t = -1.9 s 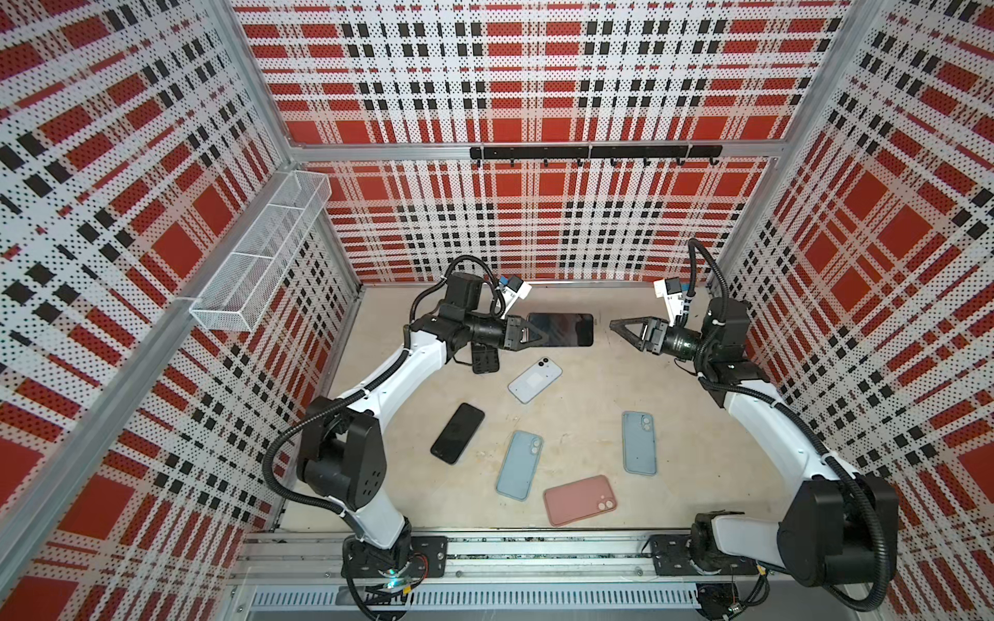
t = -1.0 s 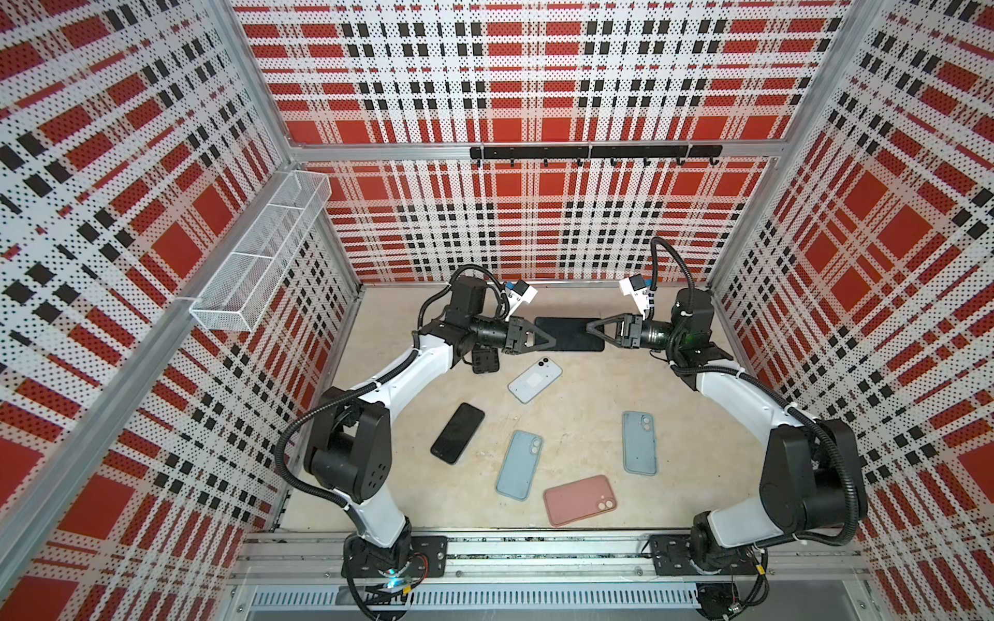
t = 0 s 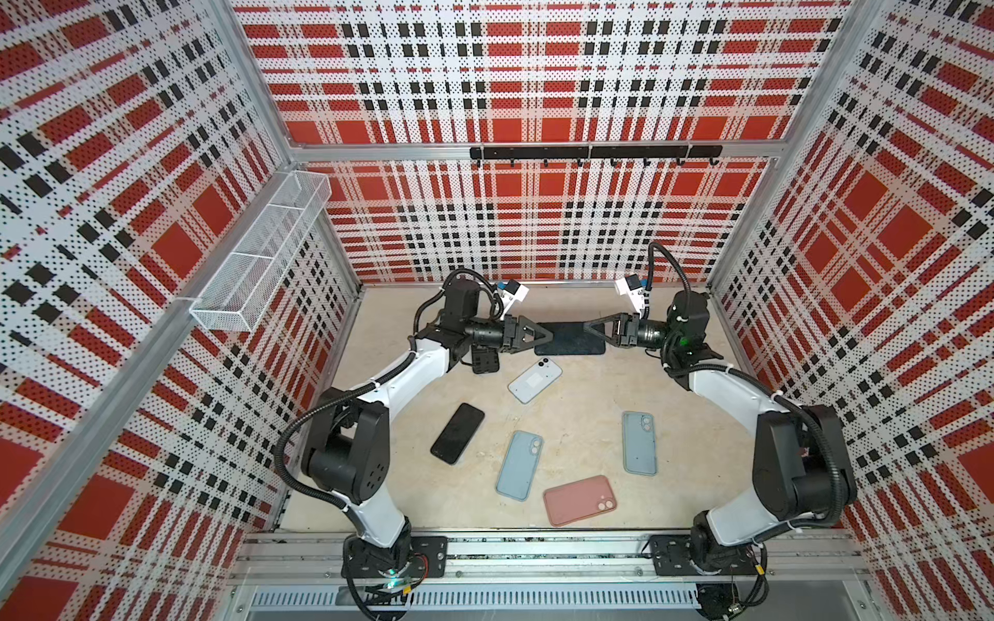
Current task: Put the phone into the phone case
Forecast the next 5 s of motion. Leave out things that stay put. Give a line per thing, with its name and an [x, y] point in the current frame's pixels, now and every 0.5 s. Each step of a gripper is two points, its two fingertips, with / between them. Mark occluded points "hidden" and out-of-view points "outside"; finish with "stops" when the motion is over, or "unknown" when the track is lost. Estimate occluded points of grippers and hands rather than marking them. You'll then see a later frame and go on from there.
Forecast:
black phone: [570, 338] [607, 349] [640, 360] [643, 368] [648, 367] [656, 354] [611, 325] [570, 320] [555, 330] stops
pink phone case: [579, 500] [579, 500] [579, 500] [581, 500] [586, 460] [587, 383] [547, 337] [536, 339] stops
robot's left gripper: [545, 339]/[550, 336] [543, 374]/[563, 380] [542, 486]/[566, 498] [540, 509]/[557, 516] [552, 502]/[552, 502] [556, 382]/[556, 382] [518, 326]/[518, 326] [509, 342]/[509, 342] stops
robot's right gripper: [585, 325]/[585, 325] [614, 332]/[615, 332] [643, 348]/[645, 349] [646, 358]/[648, 358] [649, 359]/[650, 359] [660, 343]/[662, 343] [619, 310]/[621, 311] [569, 307]/[570, 307] [556, 321]/[558, 321] [553, 319]/[554, 319] [557, 326]/[558, 327]

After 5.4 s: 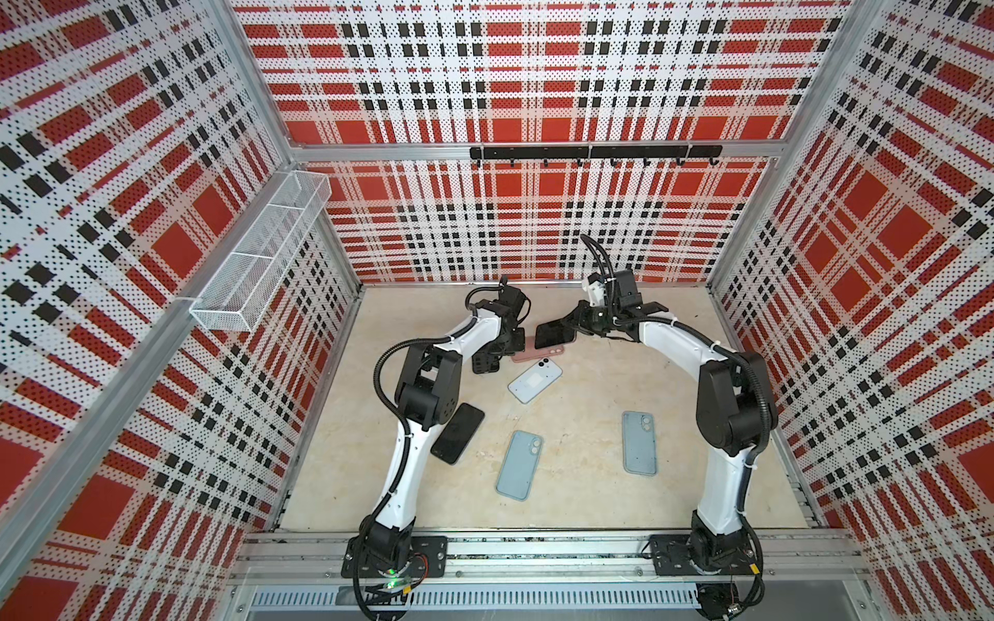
black phone: [558, 332] [562, 341] [567, 349] [557, 355] [550, 361] [546, 367] stops
pink phone case: [539, 348] [543, 362] [547, 376] stops
white phone: [534, 380] [535, 390] [536, 401] stops
robot's left gripper: [512, 352]/[512, 352] [518, 367]/[518, 367] [520, 375]/[520, 375] [505, 374]/[519, 372] [506, 364]/[529, 359] [514, 371]/[535, 364] [516, 372]/[537, 365] [515, 373]/[537, 366] [494, 342]/[525, 336] [439, 296]/[473, 290] [505, 357]/[530, 351]
robot's right gripper: [563, 321]/[564, 321] [571, 327]/[572, 327] [572, 338]/[573, 338] [562, 343]/[563, 344] [558, 351]/[559, 351] [554, 357]/[555, 357] [554, 359]/[558, 362] [555, 364]/[567, 370] [562, 349]/[585, 356] [570, 342]/[592, 346] [573, 363]/[592, 372]

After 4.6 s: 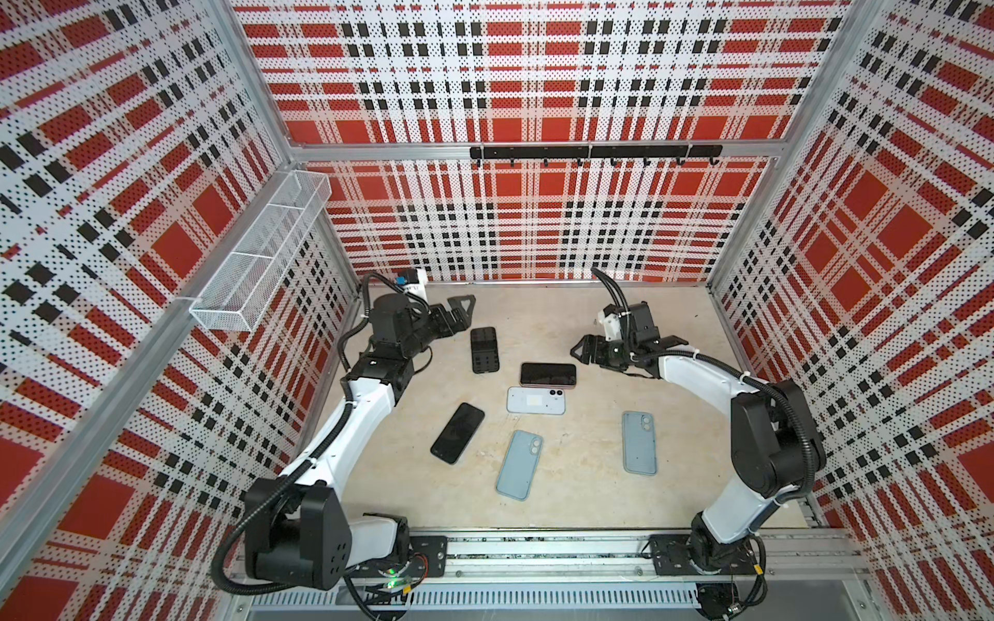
black phone: [548, 374] [548, 374] [548, 374] [548, 373] [548, 369] [548, 365] [547, 365] [547, 365] [549, 358] [553, 342] [556, 334]
pink phone case: [548, 376] [548, 376] [548, 376] [548, 375] [548, 371] [548, 366] [547, 366] [547, 366] [549, 359] [553, 344] [556, 335]
robot's left gripper: [444, 306]/[473, 299] [513, 368]/[538, 361] [509, 378]/[532, 368] [518, 373]/[536, 364] [521, 373]/[535, 366] [523, 373]/[535, 367] [523, 374]/[536, 367] [523, 374]/[536, 367] [511, 358]/[527, 349] [502, 340]/[520, 331] [536, 336]/[546, 333]
robot's right gripper: [572, 352]/[594, 357] [573, 362]/[591, 372] [566, 368]/[583, 380] [559, 366]/[574, 377] [560, 362]/[572, 372] [561, 354]/[566, 361] [563, 357]/[565, 360] [565, 359]/[566, 360] [569, 351]/[570, 352] [582, 330]/[583, 331] [584, 322]/[584, 323]

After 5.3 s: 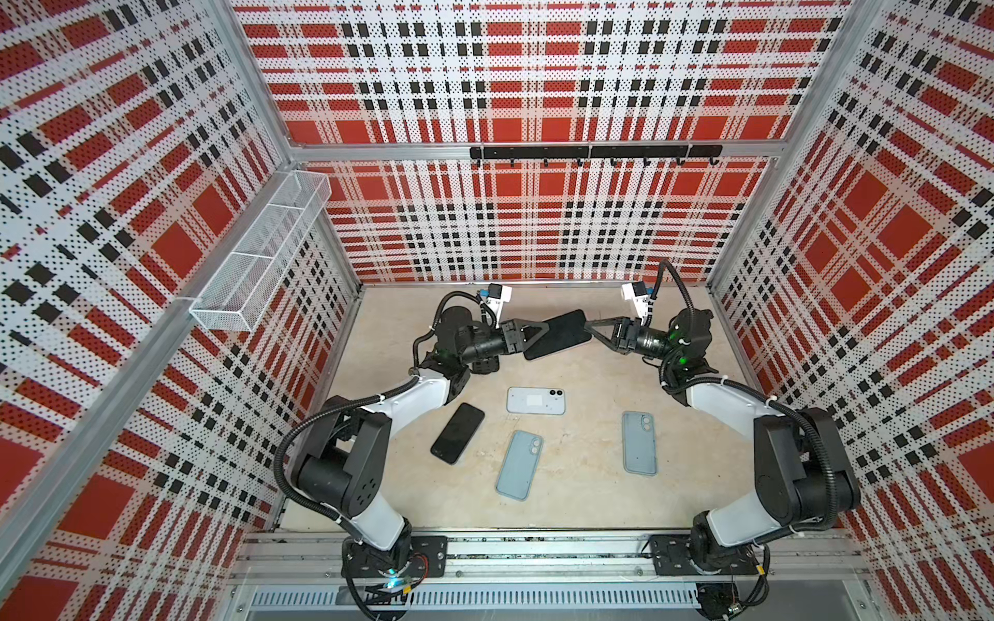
black phone: [556, 334] [561, 335] [564, 339] [566, 341] [567, 345] [567, 345] [569, 339] [576, 326] [580, 314] [576, 309] [568, 281]
pink phone case: [556, 335] [561, 335] [564, 339] [566, 341] [567, 345] [567, 345] [569, 339] [576, 326] [580, 314] [576, 309] [568, 281]
robot's left gripper: [543, 329]/[548, 328] [547, 328]/[548, 327] [551, 331]/[552, 331] [553, 333]/[554, 332] [554, 336]/[554, 335] [555, 336]/[555, 336] [553, 333]/[554, 333] [556, 314]/[557, 313] [564, 310]/[565, 309] [558, 312]/[561, 307] [474, 306]/[505, 307]
robot's right gripper: [585, 325]/[585, 325] [587, 322]/[587, 324] [583, 316]/[582, 317] [583, 315]/[582, 317] [582, 315]/[581, 316] [587, 316]/[589, 316] [609, 312]/[622, 311] [601, 330]/[607, 334] [589, 315]/[590, 316] [585, 305]/[586, 305] [577, 276]/[579, 276]

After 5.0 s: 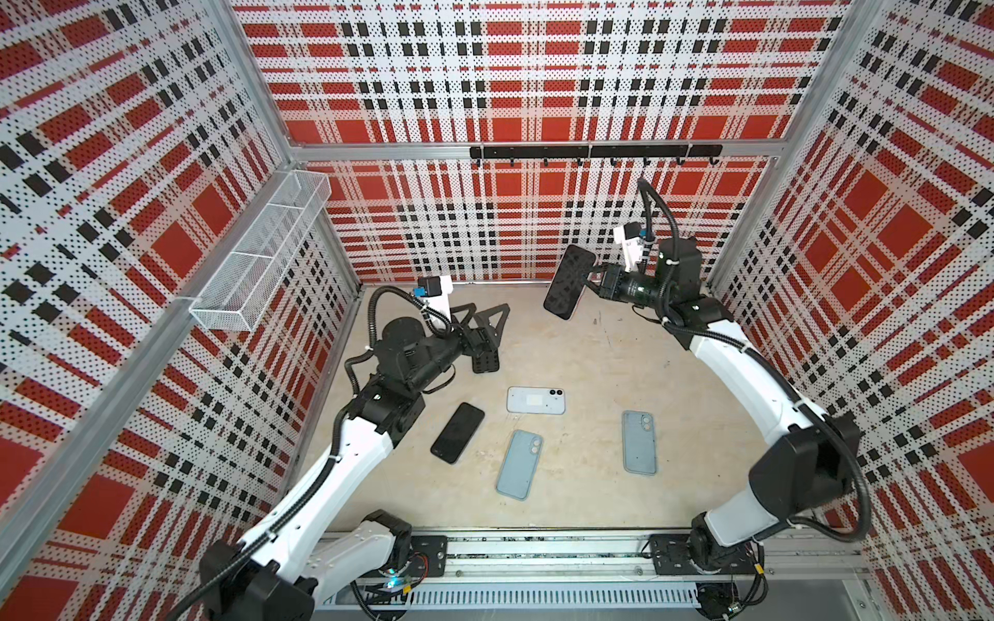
black phone: [568, 281] [549, 307] [529, 333] [522, 341] [520, 344] [519, 346] [519, 346] [519, 346] [519, 346] [519, 346] hidden
pink phone case: [568, 281] [549, 307] [529, 333] [522, 341] [520, 344] [519, 346] [519, 346] [519, 346] [519, 346] [519, 346] hidden
robot's left gripper: [474, 306]/[505, 307] [484, 340]/[516, 365] [492, 347]/[521, 375] [493, 348]/[522, 376] [495, 350]/[524, 377] [479, 341]/[512, 361] [435, 339]/[475, 342] [462, 378]/[497, 370] [485, 411]/[517, 399] [492, 403]/[519, 392] [522, 376]/[544, 409]
robot's right gripper: [577, 276]/[579, 276] [541, 324]/[543, 325] [527, 326]/[530, 327] [525, 334]/[527, 335] [523, 333]/[530, 336] [525, 335]/[534, 339] [545, 309]/[557, 311] [571, 343]/[587, 346] [569, 396]/[590, 404] [560, 401]/[579, 411] [581, 383]/[600, 395]

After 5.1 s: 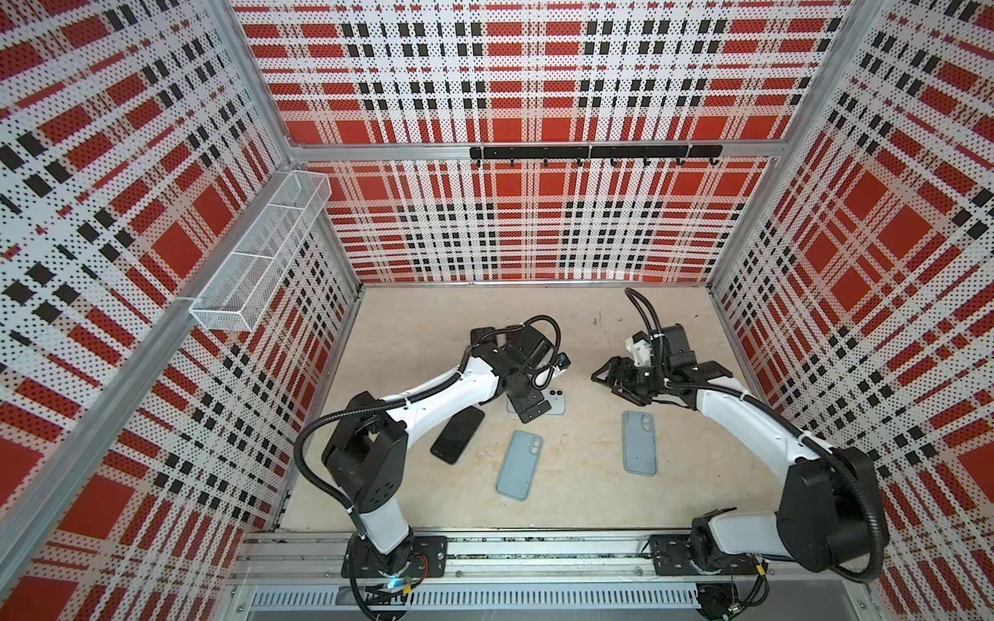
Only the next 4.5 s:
white phone: [536, 401] [536, 401] [536, 401] [537, 402] [538, 404] [539, 405] [542, 403] [544, 401] [545, 399] [553, 377]
robot's left gripper: [520, 376]/[538, 410] [523, 384]/[530, 419] [529, 378]/[528, 412] [533, 389]/[529, 417] [534, 392]/[532, 415] [533, 394]/[533, 418] [537, 392]/[536, 416] [539, 390]/[539, 414] [541, 389]/[541, 413] [539, 376]/[542, 402]
robot's right gripper: [592, 379]/[610, 391] [597, 392]/[616, 404] [594, 396]/[612, 409] [593, 397]/[612, 411] [593, 396]/[611, 409] [591, 386]/[608, 399] [582, 395]/[597, 408] [562, 395]/[570, 403] [562, 395]/[563, 397] [564, 382]/[565, 383]

